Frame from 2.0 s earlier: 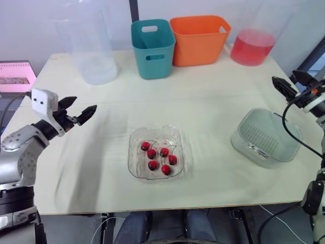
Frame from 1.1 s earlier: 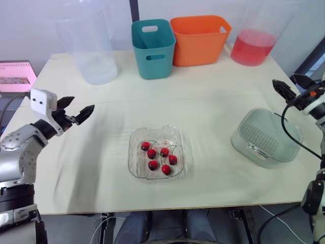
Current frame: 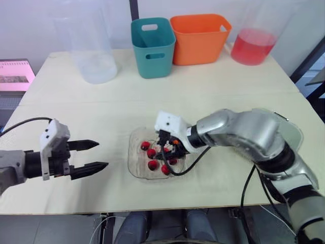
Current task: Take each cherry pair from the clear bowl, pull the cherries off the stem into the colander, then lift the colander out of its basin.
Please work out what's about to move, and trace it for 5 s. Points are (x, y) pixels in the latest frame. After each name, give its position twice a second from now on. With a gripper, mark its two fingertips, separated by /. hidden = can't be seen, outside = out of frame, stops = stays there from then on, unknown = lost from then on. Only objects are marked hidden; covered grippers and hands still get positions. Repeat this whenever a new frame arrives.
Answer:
red cherry: (151, 154) (151, 154) (151, 154) (151, 152) (155, 118) (153, 109) (151, 106) (148, 102) (148, 101) (152, 103) (155, 103)
red cherry: (145, 146) (145, 146) (144, 147) (141, 147) (145, 112) (143, 107) (142, 105) (135, 101) (133, 100) (137, 101) (141, 99)
green forked cherry stem: (153, 143) hidden hidden hidden (150, 104) (148, 97) (144, 94) (137, 90) (135, 89) (140, 90) (144, 88)
left gripper: (100, 144)/(109, 164) (108, 151)/(116, 174) (118, 150)/(123, 178) (117, 145)/(123, 171) (117, 84)/(124, 101) (145, 85)/(153, 97) (156, 88)/(160, 91) (148, 81)/(151, 84) (148, 79)/(151, 82) (154, 81)/(157, 84) (157, 78)/(160, 81)
right gripper: (155, 144)/(155, 157) (150, 147)/(151, 159) (149, 148)/(151, 157) (148, 148)/(151, 156) (154, 115)/(154, 121) (151, 106)/(151, 111) (149, 104)/(149, 108) (160, 91)/(161, 118) (158, 95)/(149, 113) (151, 98)/(144, 108) (151, 99)/(147, 106)

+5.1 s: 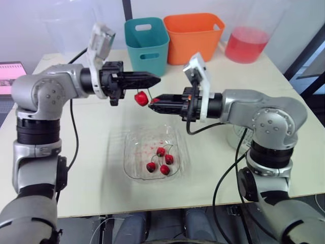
red cherry: (156, 103) (206, 107) (256, 111) (253, 129) (245, 131) hidden hidden hidden hidden (243, 135) (247, 137)
red cherry: (142, 99) (143, 103) (144, 106) (146, 107) (145, 99) (148, 99) (150, 101) (152, 105) (161, 113) (220, 96) (275, 102)
green forked cherry stem: (145, 88) (147, 93) (149, 98) (151, 99) (150, 90) (153, 90) (154, 91) (154, 90) (152, 81) (148, 85) (143, 95)
left gripper: (158, 77)/(161, 80) (159, 83)/(162, 85) (160, 88)/(162, 90) (161, 88)/(164, 90) (159, 78)/(162, 80) (162, 79)/(165, 81) (164, 81)/(167, 83) (164, 77)/(167, 80) (162, 66)/(165, 68) (157, 71)/(159, 73) (151, 83)/(154, 85)
right gripper: (152, 99)/(148, 106) (202, 103)/(197, 108) (252, 107)/(247, 111) (272, 109)/(252, 118) (199, 89)/(189, 99) (162, 94)/(152, 105) (150, 95)/(139, 105) (150, 101)/(143, 106) (158, 110)/(152, 115) (216, 93)/(211, 97) (269, 98)/(263, 101)

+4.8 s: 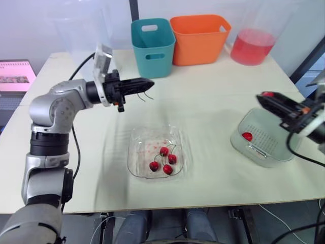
red cherry: (268, 97) (285, 109) (279, 119) (270, 129) (268, 141) (267, 148) hidden (268, 154) hidden hidden hidden
green forked cherry stem: (144, 94) (142, 97) (141, 102) (130, 106) (111, 110) (88, 121) (80, 133) (76, 141) hidden hidden hidden
left gripper: (152, 81)/(155, 83) (150, 85)/(153, 87) (150, 90)/(153, 92) (138, 95)/(141, 97) (117, 99)/(120, 101) (94, 108)/(98, 110) (86, 107)/(96, 112) (96, 111)/(107, 128) (120, 148)/(121, 177) (118, 149)/(120, 178) (119, 145)/(121, 173)
right gripper: (263, 93)/(256, 96) (279, 106)/(273, 109) (274, 116)/(268, 119) (241, 113)/(234, 123) (199, 104)/(190, 123) (158, 104)/(150, 131) (159, 105)/(150, 130) (184, 109)/(176, 133) (153, 133)/(161, 160) (154, 148)/(162, 162) (156, 152)/(165, 163)

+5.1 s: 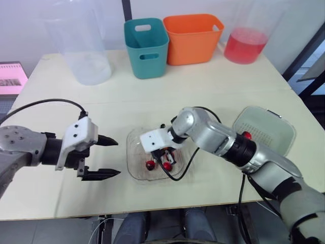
red cherry: (246, 136) hidden hidden (249, 137) (249, 137) (251, 137) (251, 137) (251, 137) (252, 137) (253, 138) (255, 138)
red cherry: hidden hidden hidden (262, 152) (260, 151) hidden hidden hidden hidden hidden (258, 146)
red cherry: (167, 167) (159, 157) (150, 146) (151, 146) (153, 147) (158, 136) (164, 100) (165, 92) (166, 91) (165, 89) (166, 89)
red cherry: (150, 165) (145, 160) (139, 155) (139, 155) (139, 155) (144, 144) (148, 106) (149, 99) (149, 98) (147, 93) (147, 90)
green forked cherry stem: (156, 157) (148, 151) (139, 145) (139, 145) (140, 144) (144, 134) (150, 92) (152, 83) (152, 83) (152, 80) (152, 78)
left gripper: (119, 144)/(121, 172) (119, 143)/(122, 170) (119, 142)/(122, 169) (111, 143)/(116, 168) (113, 142)/(118, 167) (112, 135)/(118, 160) (125, 82)/(133, 103) (150, 76)/(157, 90) (157, 75)/(161, 83) (158, 72)/(161, 77) (160, 72)/(163, 75)
right gripper: (156, 152)/(165, 164) (150, 136)/(157, 151) (143, 120)/(148, 138) (149, 141)/(152, 153) (150, 143)/(152, 151) (157, 133)/(158, 141) (163, 95)/(164, 104) (165, 88)/(165, 97) (165, 87)/(165, 97) (178, 83)/(173, 99) (186, 81)/(177, 103)

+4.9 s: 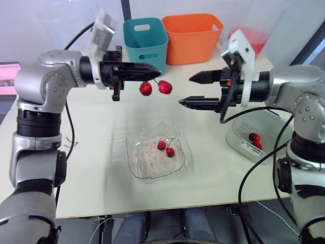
red cherry: (254, 138) (256, 138) (256, 138) (257, 137) (259, 138) (262, 139) (264, 140) (265, 140) (266, 140) (264, 139) hidden
red cherry: (257, 146) (258, 146) (258, 146) (258, 146) (259, 146) (262, 147) (264, 148) (264, 148) (265, 148) (263, 147) hidden
red cherry: (165, 87) (172, 95) (173, 98) (179, 99) (192, 99) (239, 87) (281, 95) (279, 112) (252, 131) (245, 133) (244, 134)
red cherry: (146, 89) (153, 96) (156, 97) (158, 98) (154, 92) (149, 93) (146, 100) (146, 105) (146, 110) (146, 100) (145, 94)
green forked cherry stem: (151, 77) (159, 84) (161, 87) (165, 86) (162, 80) (157, 82) (154, 89) (154, 95) (154, 101) (153, 89) (153, 82)
left gripper: (158, 70)/(161, 73) (166, 78)/(169, 81) (169, 80)/(172, 83) (172, 80)/(175, 83) (166, 73)/(169, 76) (160, 75)/(164, 78) (157, 84)/(160, 86) (157, 91)/(160, 93) (157, 97)/(160, 99) (156, 83)/(159, 85) (156, 75)/(159, 78)
right gripper: (189, 79)/(179, 102) (177, 86)/(168, 107) (171, 92)/(167, 103) (177, 94)/(174, 102) (189, 94)/(186, 102) (237, 83)/(233, 89) (279, 91)/(275, 96) (277, 108)/(272, 113) (265, 114)/(253, 123) (231, 83)/(219, 96) (164, 91)/(155, 104)

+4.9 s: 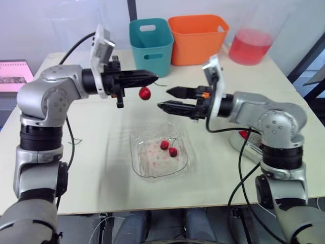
red cherry: (145, 94) (147, 94) (149, 95) (152, 104) (175, 114) (225, 111) (274, 107) (279, 112) (267, 125) hidden hidden
green forked cherry stem: (153, 82) (155, 82) (156, 83) (157, 81) (156, 77) (154, 82) (151, 88) (151, 95) (146, 96) (119, 103) (101, 110)
left gripper: (155, 75)/(158, 78) (158, 76)/(161, 78) (160, 76)/(163, 79) (160, 71)/(163, 74) (158, 66)/(161, 69) (155, 72)/(158, 75) (152, 79)/(155, 81) (152, 86)/(155, 88) (147, 89)/(150, 91) (120, 96)/(123, 97) (101, 104)/(104, 105)
right gripper: (166, 91)/(157, 105) (154, 89)/(143, 101) (147, 90)/(136, 98) (148, 101)/(142, 106) (171, 111)/(166, 117) (220, 108)/(214, 112) (269, 104)/(262, 108) (274, 109)/(268, 113) (268, 108)/(257, 116) (205, 107)/(195, 124) (153, 115)/(147, 136)

